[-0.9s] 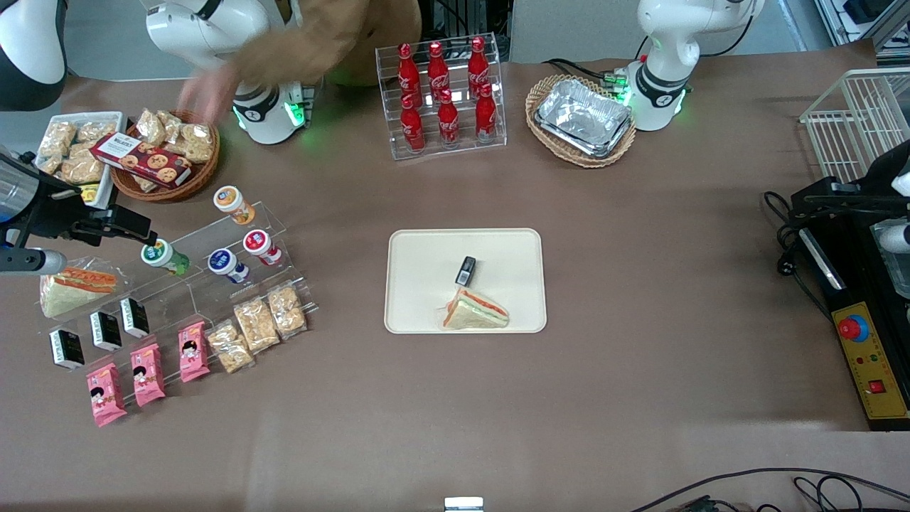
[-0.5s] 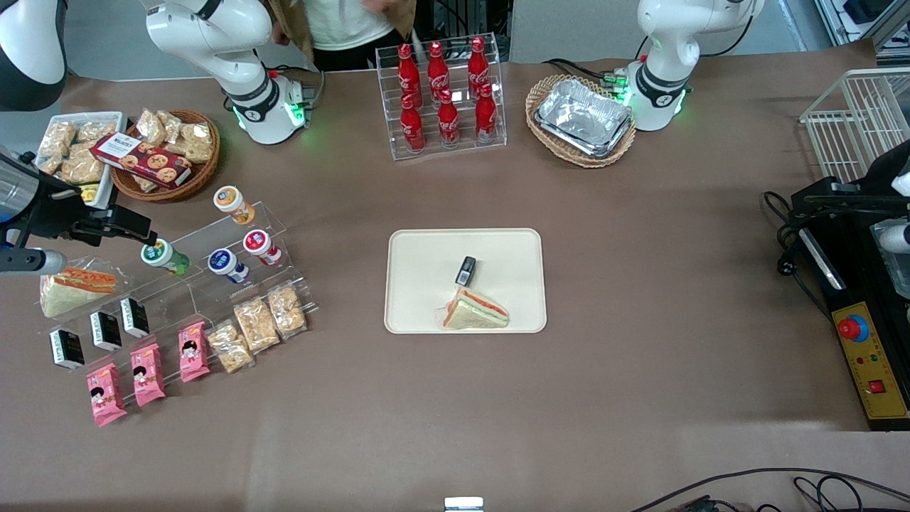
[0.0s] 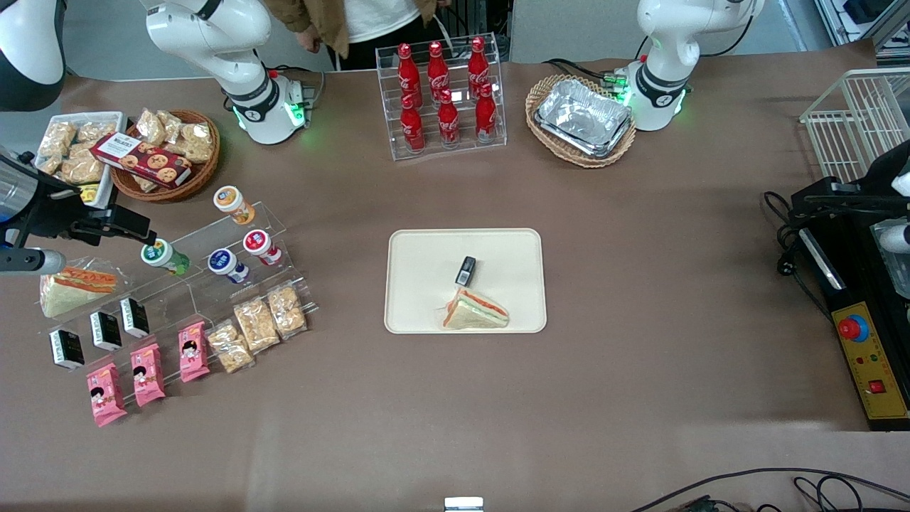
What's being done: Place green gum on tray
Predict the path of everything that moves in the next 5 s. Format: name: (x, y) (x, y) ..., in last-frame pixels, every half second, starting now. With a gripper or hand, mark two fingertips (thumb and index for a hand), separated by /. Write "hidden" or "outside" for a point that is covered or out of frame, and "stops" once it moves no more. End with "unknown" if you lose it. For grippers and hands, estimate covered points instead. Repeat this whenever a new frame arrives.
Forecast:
green gum bottle with white lid: (165, 256) (165, 256) (165, 256) (165, 256) (165, 256) (165, 256) (148, 248) (130, 239) (130, 228) (218, 205) (311, 215)
human hand: (317, 44)/(313, 53) (363, 23)/(358, 32) (370, 17)/(366, 25) outside outside outside outside outside outside outside outside
gripper: (103, 239)/(153, 239) (82, 226)/(132, 226) (108, 222)/(156, 222) (119, 235)/(163, 232) (132, 252)/(174, 248) (141, 257)/(181, 252) (152, 257)/(177, 253) (122, 250)/(150, 246) (99, 220)/(128, 214) (193, 191)/(224, 190) (299, 204)/(328, 206)

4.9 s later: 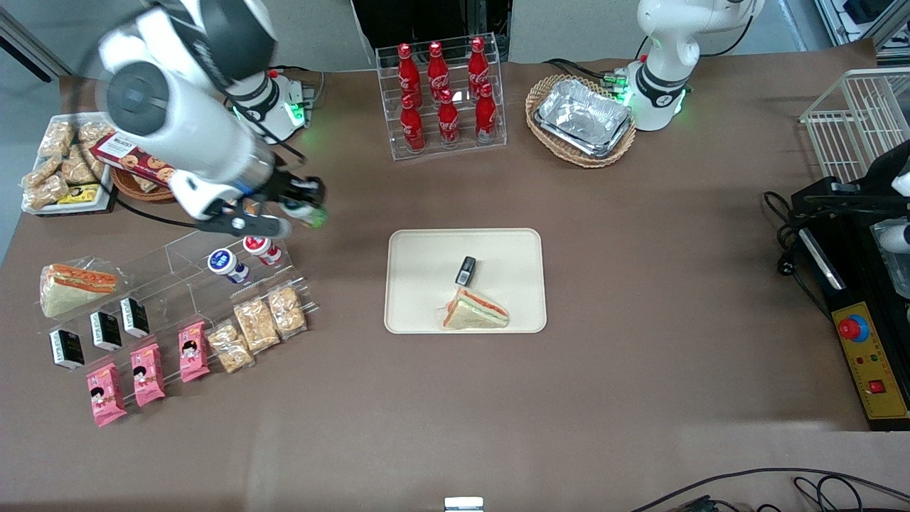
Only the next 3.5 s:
green gum bottle with white lid: (304, 212) (364, 238) (397, 252) stops
gripper: (290, 201)/(319, 203) (357, 233)/(382, 235) (387, 245)/(410, 248) (395, 246)/(417, 249) (396, 251)/(419, 255) (388, 254)/(423, 260) (338, 266)/(377, 273) (244, 255)/(290, 261)

